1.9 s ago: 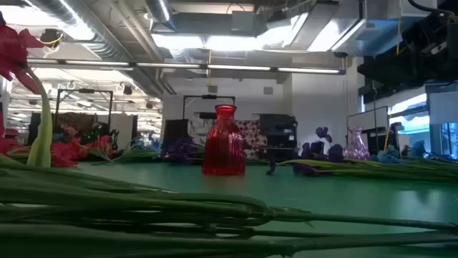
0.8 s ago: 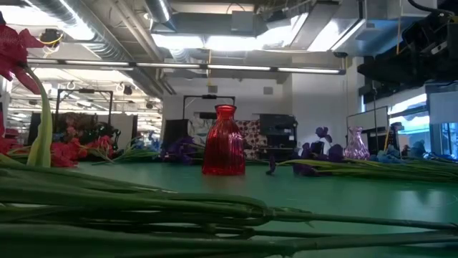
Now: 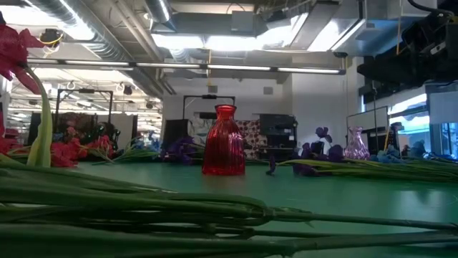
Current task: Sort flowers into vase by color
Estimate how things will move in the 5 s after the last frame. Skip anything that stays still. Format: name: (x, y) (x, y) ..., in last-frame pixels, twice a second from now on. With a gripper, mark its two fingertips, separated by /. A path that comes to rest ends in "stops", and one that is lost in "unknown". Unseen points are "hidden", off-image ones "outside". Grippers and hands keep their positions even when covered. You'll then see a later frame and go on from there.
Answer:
purple flower stem: (339, 163) (339, 163) (339, 163) (339, 163) (340, 164) (340, 161) (331, 137) (288, 34) (240, 9) (223, 19) (220, 32)
black robot gripper: (357, 69)/(359, 70) (368, 42)/(370, 44) (346, 79)/(349, 80) (339, 116)/(342, 116) (343, 148)/(350, 147) (339, 164)/(347, 162) (318, 135)/(323, 135) outside outside outside outside

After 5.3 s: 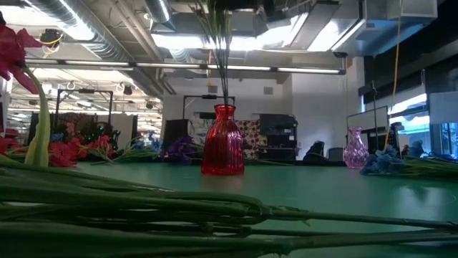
purple flower stem: (218, 39) (203, 46) (199, 49) stops
purple flower stem: (205, 153) (205, 153) (205, 153) (205, 153) (205, 153) (205, 153) (217, 149) (238, 142) (259, 135) (263, 147) (262, 157)
purple flower stem: (212, 156) (212, 156) (212, 156) (212, 156) (212, 156) (212, 156) (225, 157) (246, 159) (268, 161) (272, 161) (272, 161)
black robot gripper: (218, 0)/(223, 0) (216, 14)/(225, 4) outside (286, 57)/(278, 51) (266, 88)/(260, 82) (243, 136)/(237, 132) (246, 149)/(242, 147) (263, 139)/(263, 138) (281, 130)/(284, 129) (273, 123)/(276, 122) (268, 137)/(272, 135)

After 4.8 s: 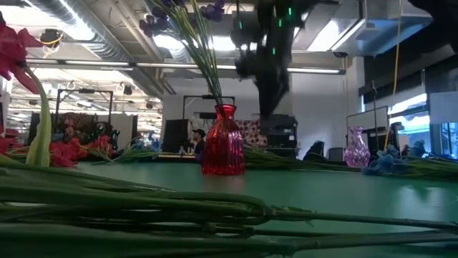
purple flower stem: (262, 157) (262, 158) (262, 157) (277, 98) (281, 115) (281, 157) (281, 157) (281, 158) (271, 97) (290, 31) hidden
purple flower stem: (272, 161) (272, 161) (272, 161) (282, 112) (282, 134) (285, 161) stops
black robot gripper: (264, 120)/(267, 118) (273, 164)/(279, 162) (270, 164)/(274, 163) (300, 101)/(304, 99) (293, 121)/(323, 109) (294, 133)/(324, 115) (283, 154)/(295, 140) (284, 170)/(292, 163) (266, 105)/(272, 103) outside outside

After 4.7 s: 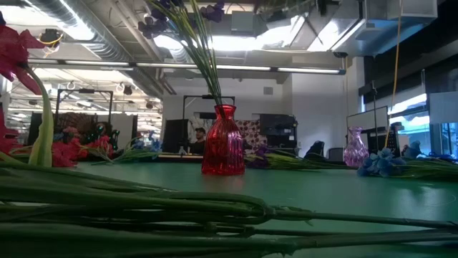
purple flower stem: (304, 4) hidden hidden hidden (256, 21) (251, 30) (245, 41) (240, 50) (237, 51) (234, 50) (239, 50)
black robot gripper: outside outside outside outside (255, 4)/(258, 2) (248, 19)/(251, 16) (240, 37)/(242, 34) (230, 52)/(230, 44) (220, 54)/(212, 38) (224, 40)/(209, 21) (250, 44)/(243, 26)

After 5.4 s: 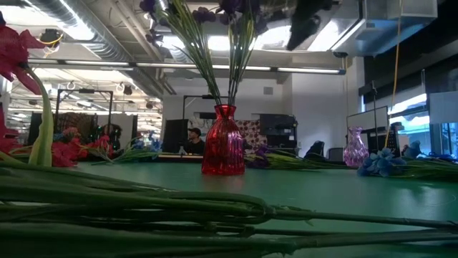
purple flower stem: (288, 161) (288, 161) (288, 161) (288, 159) (288, 153) (277, 63) (276, 3) hidden hidden (234, 6) (227, 19)
black robot gripper: (289, 50)/(292, 44) (316, 64)/(319, 61) (304, 158)/(309, 153) (299, 164)/(306, 162) (298, 159)/(302, 159) outside outside outside outside outside (228, 0)/(232, 0)

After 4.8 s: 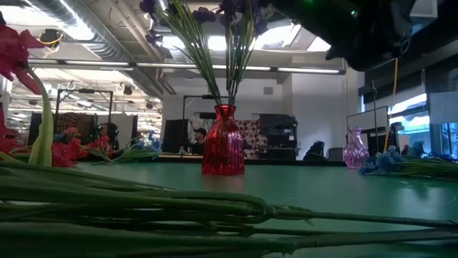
purple flower stem: (196, 52) (196, 52) (201, 53) (205, 53) (209, 50) (217, 50) (225, 50) (233, 50) (242, 50) stops
purple flower stem: (240, 50) (240, 50) (225, 51) (220, 52) (218, 50) (226, 50) (234, 50) (242, 50) (252, 50) stops
purple flower stem: (229, 14) (225, 25) (221, 35) (220, 39) (219, 39) (228, 40) (236, 40) (245, 40) (258, 44) (258, 44) (263, 46)
red glass vase: (223, 143) (223, 143) (226, 143) (229, 143) (232, 143) (240, 143) (249, 143) (257, 143) (265, 144) stops
black robot gripper: (233, 0)/(236, 0) (222, 0)/(225, 0) (214, 8)/(217, 6) (212, 12)/(215, 9) (211, 14)/(214, 10) (219, 15)/(222, 11) (228, 15)/(231, 11) (236, 16)/(239, 11) (243, 27)/(245, 16) (243, 25)/(242, 12) (253, 37)/(264, 27)

